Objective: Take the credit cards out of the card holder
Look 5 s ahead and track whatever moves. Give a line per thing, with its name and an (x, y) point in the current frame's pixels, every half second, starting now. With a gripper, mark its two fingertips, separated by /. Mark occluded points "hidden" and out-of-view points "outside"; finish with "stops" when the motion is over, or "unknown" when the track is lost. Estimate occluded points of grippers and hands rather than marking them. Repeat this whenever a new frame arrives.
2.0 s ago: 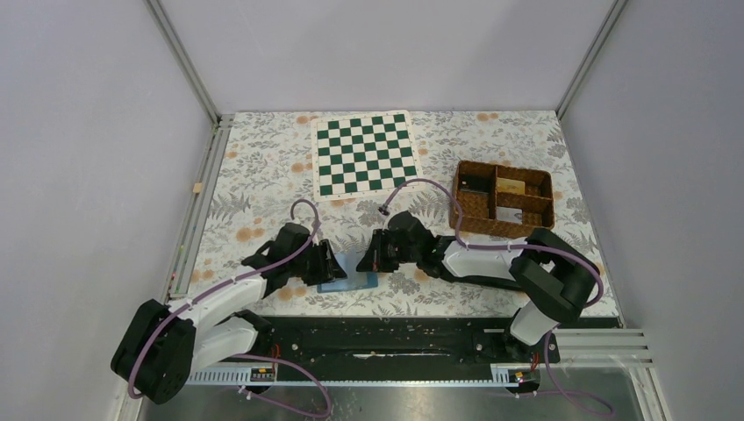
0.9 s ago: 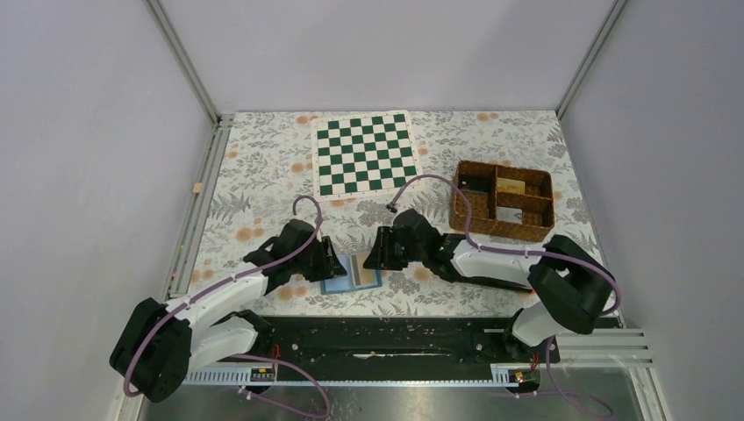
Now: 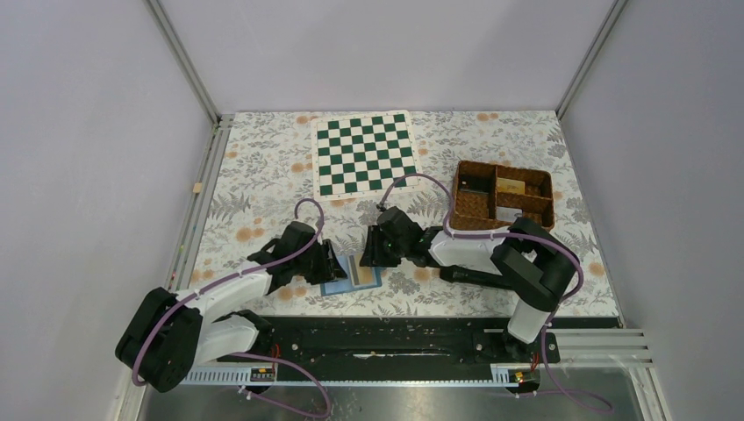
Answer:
gold credit card: (365, 270) (358, 273) (354, 274) (351, 274) (348, 275) (344, 276) (338, 276) (334, 276) (334, 277) (337, 276) (344, 273)
robot's left gripper: (338, 278)/(346, 276) (340, 277)/(347, 275) (339, 278)/(346, 276) (338, 279)/(345, 277) (326, 277)/(336, 273) (313, 270)/(328, 262) (311, 269)/(325, 262) (317, 261)/(326, 257) (320, 274)/(326, 272) stops
robot's right gripper: (361, 263)/(370, 263) (356, 264)/(364, 265) (350, 263)/(355, 264) (347, 264)/(352, 266) (345, 265)/(350, 267) (334, 271)/(341, 274) (340, 274)/(348, 276) (346, 277)/(354, 277) (339, 275)/(347, 276) (341, 276)/(349, 277) (337, 275)/(341, 276)

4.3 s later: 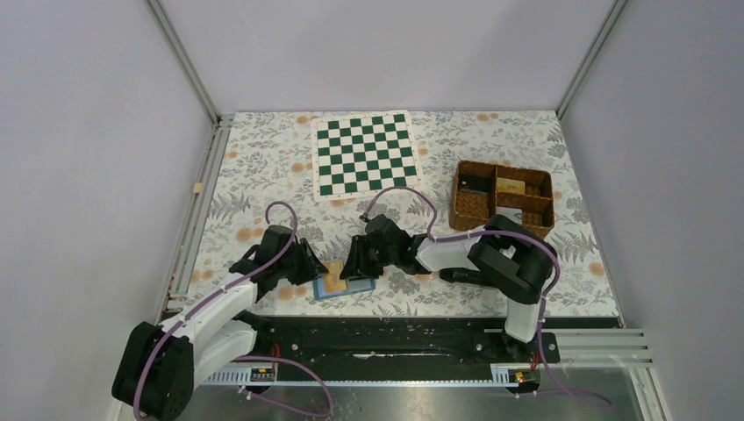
gold credit card: (335, 277) (341, 274) (348, 272) (356, 272) (368, 278) (367, 285) (369, 270) (371, 255) (371, 243) (369, 240) (376, 234)
robot's left gripper: (321, 273)/(326, 270) (322, 272)/(328, 269) (323, 272)/(328, 268) (323, 272)/(330, 268) (331, 254)/(343, 250) (353, 266)/(358, 264) (364, 273)/(364, 273) (361, 250)/(361, 250) (365, 237)/(365, 237) (360, 233)/(360, 233) (359, 240)/(360, 235)
robot's right gripper: (341, 276)/(349, 277) (336, 275)/(344, 276) (343, 276)/(343, 276) (367, 264)/(367, 264) (375, 277)/(375, 277) (376, 284)/(376, 284) (375, 280)/(375, 280) (378, 254)/(386, 257) (378, 244)/(379, 245) stops

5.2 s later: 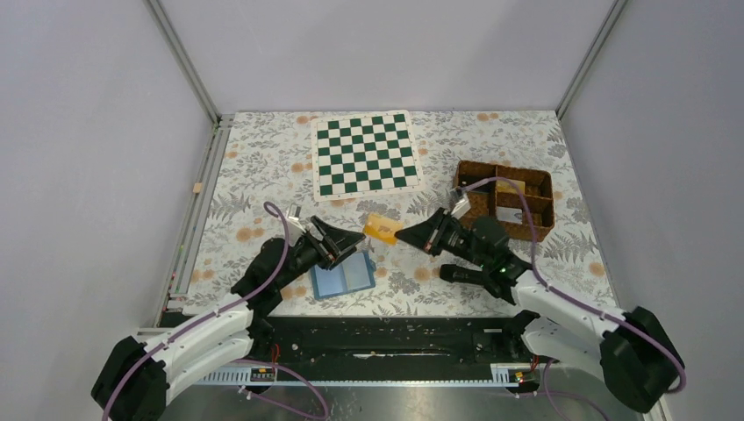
gold credit card: (384, 228) (454, 180) (496, 181) (502, 178) (509, 175) (515, 172) (514, 173) (512, 173) (510, 174) stops
robot's left gripper: (356, 246)/(364, 234) (342, 239)/(366, 236) (343, 255)/(368, 260) (346, 244)/(371, 253) (341, 238)/(367, 245) (335, 232)/(362, 236) stops
robot's right gripper: (396, 233)/(396, 233) (466, 182)/(466, 182) (505, 181)/(505, 181) (530, 172)/(530, 172) (529, 171)/(529, 171) (526, 167)/(526, 167) (522, 175)/(522, 175) (522, 168)/(522, 168) (520, 170)/(520, 170) (518, 172)/(518, 172) (514, 175)/(514, 175)

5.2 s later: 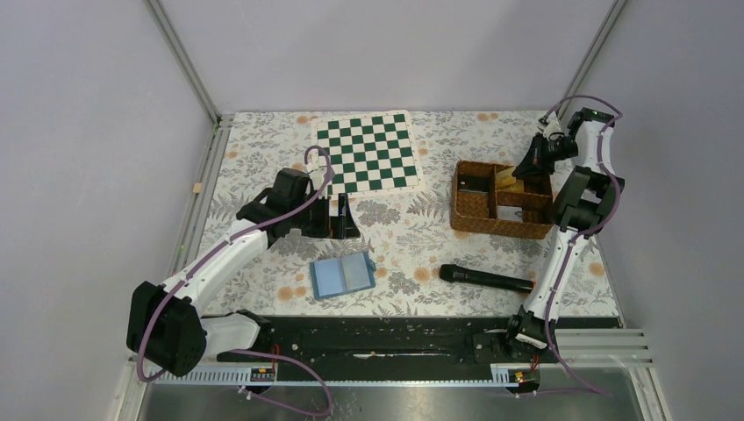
blue card holder: (343, 276) (343, 276) (343, 276) (343, 276) (343, 276) (343, 276) (343, 276) (343, 276) (344, 276) (359, 279) (369, 281)
robot's left gripper: (332, 232)/(359, 233) (332, 232)/(359, 233) (332, 232)/(359, 233) (332, 232)/(359, 233) (331, 231)/(357, 231) (336, 258)/(353, 255) (330, 272)/(342, 269) (328, 272)/(339, 269) (332, 275)/(343, 271) (344, 282)/(355, 280) (361, 281)/(370, 279)
robot's right gripper: (512, 175)/(512, 175) (513, 175)/(516, 177) (514, 176)/(517, 178) (517, 174)/(522, 177) (515, 173)/(522, 177) (465, 192)/(474, 196) (392, 246)/(406, 246) (361, 258)/(379, 252) (370, 258)/(371, 257) (397, 271)/(397, 271) (414, 267)/(418, 265)

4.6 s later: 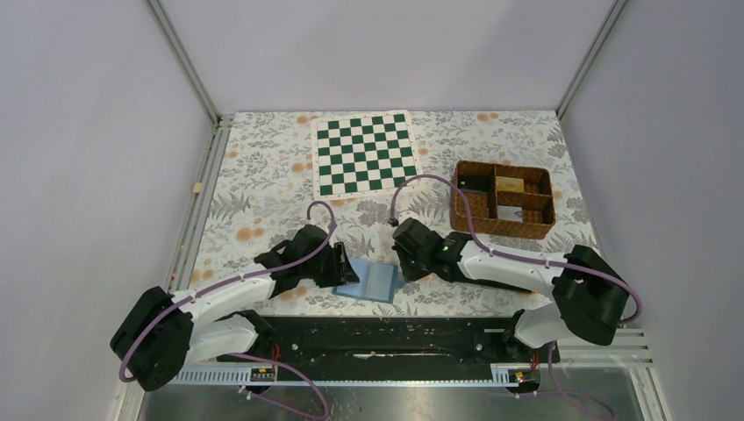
robot's left gripper: (347, 281)/(358, 279) (364, 282)/(371, 281) (365, 283)/(372, 282) (365, 285)/(372, 284) (364, 287)/(371, 285) (365, 288)/(371, 286) (364, 289)/(371, 287) (360, 287)/(369, 285) (352, 282)/(362, 280) (348, 281)/(358, 279) (343, 274)/(353, 272)
robot's right gripper: (405, 272)/(405, 272) (411, 267)/(418, 264) (385, 270)/(394, 268) (388, 275)/(401, 273) (390, 278)/(403, 276) (382, 281)/(393, 280) (371, 275)/(380, 275) (374, 278)/(377, 278) (374, 279)/(376, 279) (370, 283)/(374, 283) (369, 284)/(375, 284)

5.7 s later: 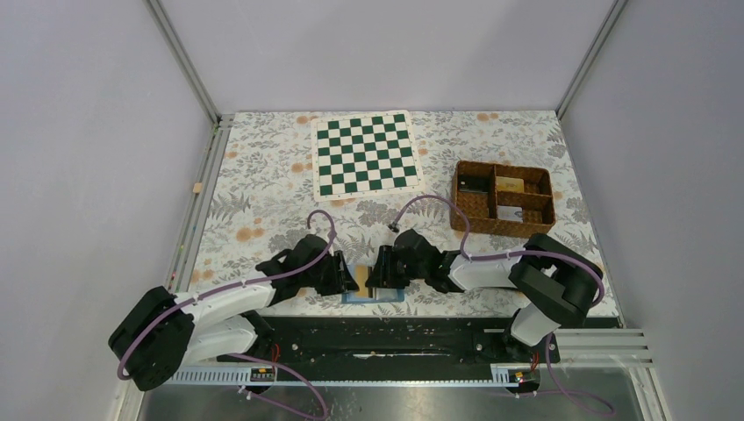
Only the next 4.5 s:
gold credit card with black stripe: (364, 281) (363, 281) (361, 281) (370, 268) (381, 252) (392, 236) (391, 236) (387, 239) (382, 238) (378, 242)
robot's left gripper: (350, 289)/(358, 288) (347, 289)/(353, 288) (348, 291)/(351, 290) (349, 290)/(352, 289) (346, 289)/(352, 288) (359, 259)/(376, 254) (366, 239)/(383, 233) (376, 240)/(382, 236) (379, 237)/(379, 237) (370, 242)/(370, 242)
robot's right gripper: (366, 284)/(374, 284) (367, 283)/(374, 284) (369, 284)/(369, 284) (377, 280)/(377, 280) (391, 271)/(391, 271) (399, 239)/(399, 239) (398, 238)/(398, 238) (393, 245)/(393, 245) (394, 260)/(404, 242) (400, 254)/(415, 238)

